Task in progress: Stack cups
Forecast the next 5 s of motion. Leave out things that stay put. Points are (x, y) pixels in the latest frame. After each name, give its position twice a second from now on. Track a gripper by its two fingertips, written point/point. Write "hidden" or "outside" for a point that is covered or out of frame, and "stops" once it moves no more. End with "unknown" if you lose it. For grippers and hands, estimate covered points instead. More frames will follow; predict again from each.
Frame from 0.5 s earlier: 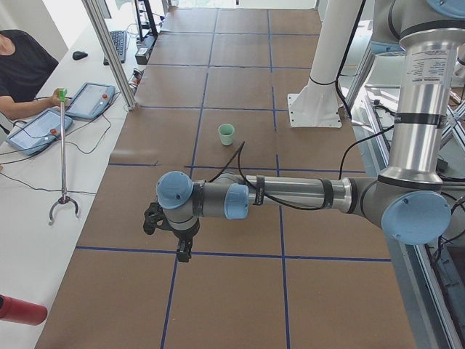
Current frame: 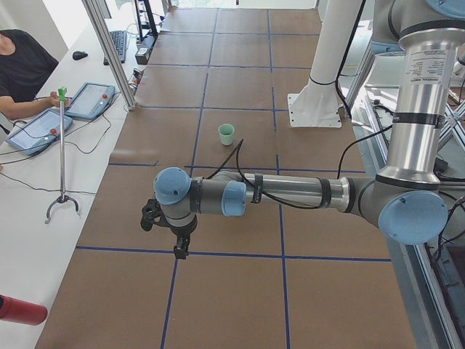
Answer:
light green cup: hidden hidden (224, 192) (224, 192) (224, 192) (223, 191) (223, 188) (217, 161) (216, 139) (222, 123) (224, 118)
robot gripper: (179, 259)/(182, 254) (189, 235)/(190, 230) (198, 210)/(198, 205) (209, 208)/(210, 201) (222, 210)/(222, 201) (223, 205)/(223, 198) (223, 198)/(223, 194) (219, 168)/(218, 164) (219, 144)/(218, 140) (225, 128)/(225, 125) (228, 122)/(227, 119)

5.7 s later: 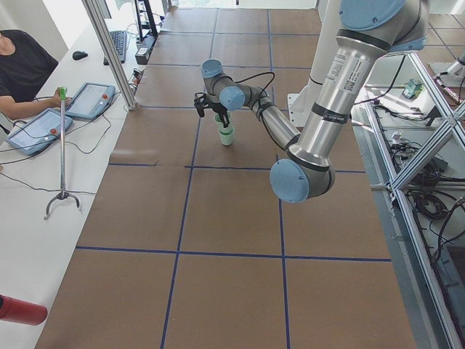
robot gripper: (227, 127)/(225, 124) (227, 128)/(225, 124) (210, 141)/(210, 137) (192, 156)/(193, 151) (185, 193)/(186, 188) (184, 224)/(186, 219) (193, 246)/(194, 241) (199, 263)/(201, 258) stops

